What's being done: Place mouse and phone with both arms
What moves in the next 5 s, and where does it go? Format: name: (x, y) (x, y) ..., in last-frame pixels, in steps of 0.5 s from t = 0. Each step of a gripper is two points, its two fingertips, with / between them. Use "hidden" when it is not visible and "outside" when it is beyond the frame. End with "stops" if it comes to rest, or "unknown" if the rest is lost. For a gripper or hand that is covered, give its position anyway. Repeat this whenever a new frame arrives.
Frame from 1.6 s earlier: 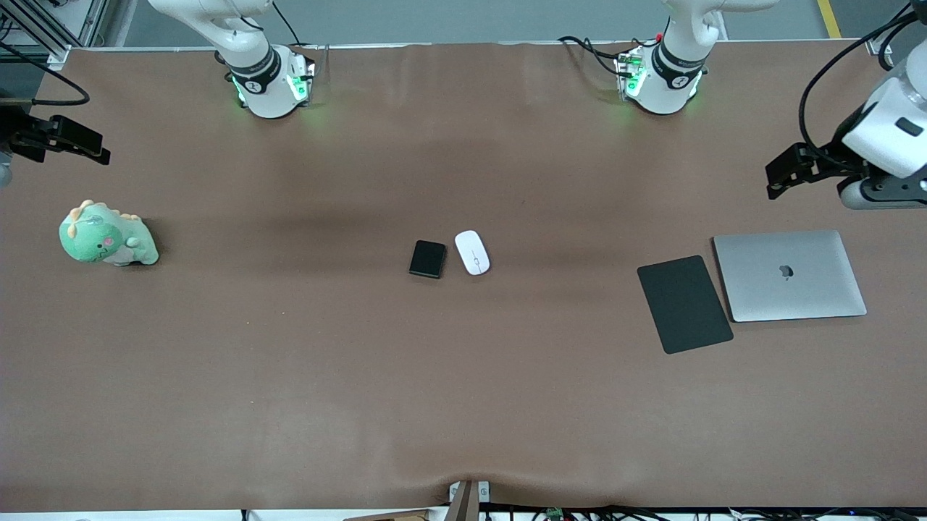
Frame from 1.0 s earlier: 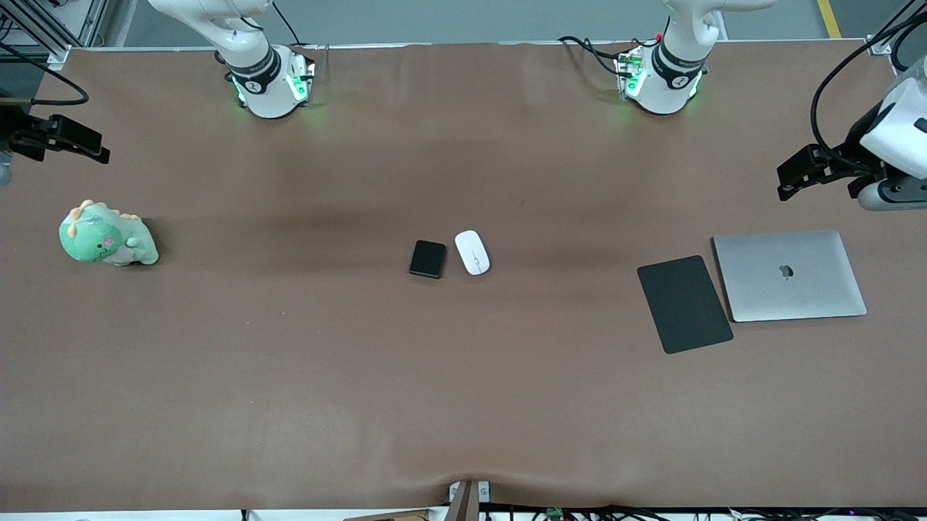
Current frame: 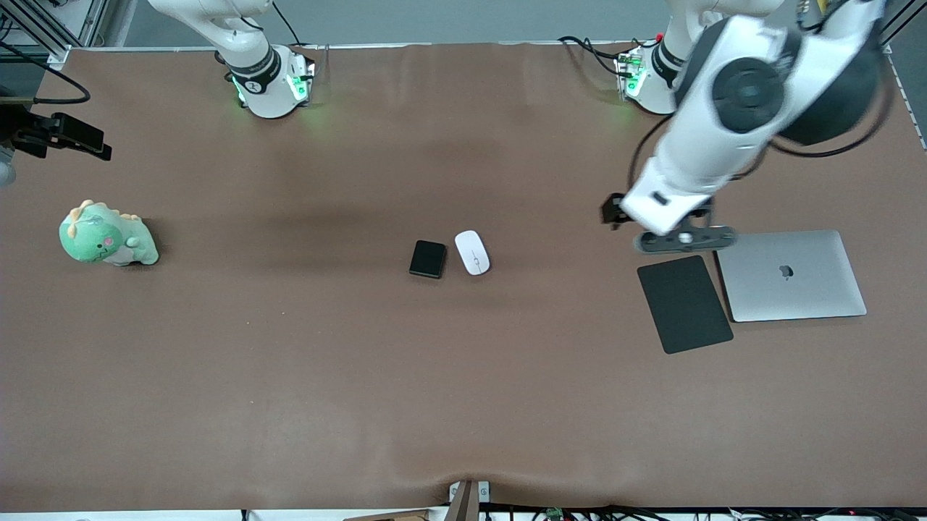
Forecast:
white computer mouse: (472, 252) (472, 252) (472, 252) (472, 252) (472, 252) (475, 261) (556, 290) (636, 314) (674, 314) stops
robot's left gripper: (617, 221)/(670, 217) (512, 229)/(554, 218) (464, 241)/(500, 229) (454, 249)/(488, 235) (454, 254)/(483, 242) (460, 260)/(482, 252) (522, 295)/(547, 288) (642, 310)/(668, 307) (668, 312)/(692, 309) (659, 311)/(692, 307) (690, 321)/(733, 315)
robot's right gripper: (50, 153)/(110, 155) (67, 166)/(125, 167) (95, 176)/(152, 175) (127, 179)/(182, 177) (196, 197)/(246, 198) (250, 204)/(297, 206) (303, 211)/(348, 214) (350, 227)/(393, 231) (385, 240)/(425, 244) (403, 245)/(441, 250) (414, 249)/(450, 253)

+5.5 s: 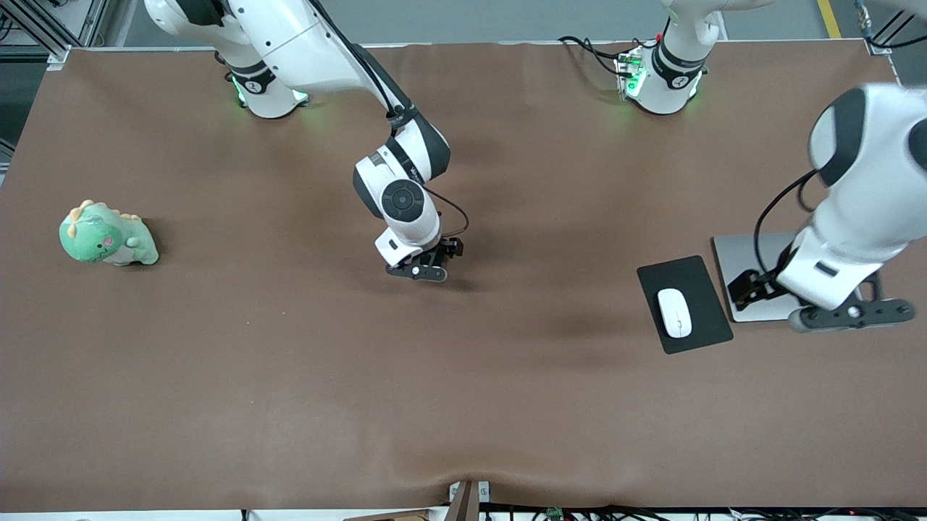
black folded phone: (427, 259) (427, 259) (427, 259) (427, 259) (424, 261) (419, 263) (386, 273) (344, 271) (303, 261) (270, 256) (239, 253)
robot's left gripper: (740, 304)/(797, 298) (773, 240)/(840, 240) (790, 180)/(856, 179) (798, 172)/(865, 171) (799, 174)/(865, 174) (812, 152)/(881, 151) (804, 166)/(870, 165) (812, 162)/(879, 160) (815, 152)/(882, 149) stops
robot's right gripper: (415, 248)/(452, 252) (416, 246)/(452, 249) (413, 244)/(448, 248) (412, 248)/(448, 253) (411, 250)/(447, 255) (412, 253)/(441, 258) (378, 260)/(407, 268) (331, 260)/(362, 265) (292, 252)/(323, 256) (255, 250)/(285, 253) (225, 248)/(254, 249)

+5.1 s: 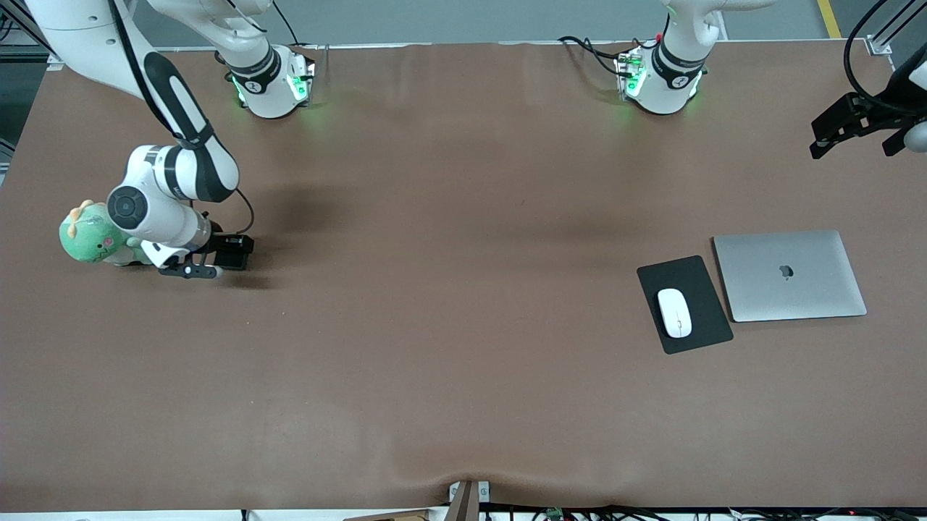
robot's right gripper: (219, 247)/(248, 248) (210, 242)/(238, 245) (199, 245)/(233, 248) (166, 262)/(207, 263) (133, 266)/(180, 266) (88, 267)/(141, 266) (65, 234)/(122, 232) (37, 177)/(99, 176) (48, 168)/(109, 167) stops

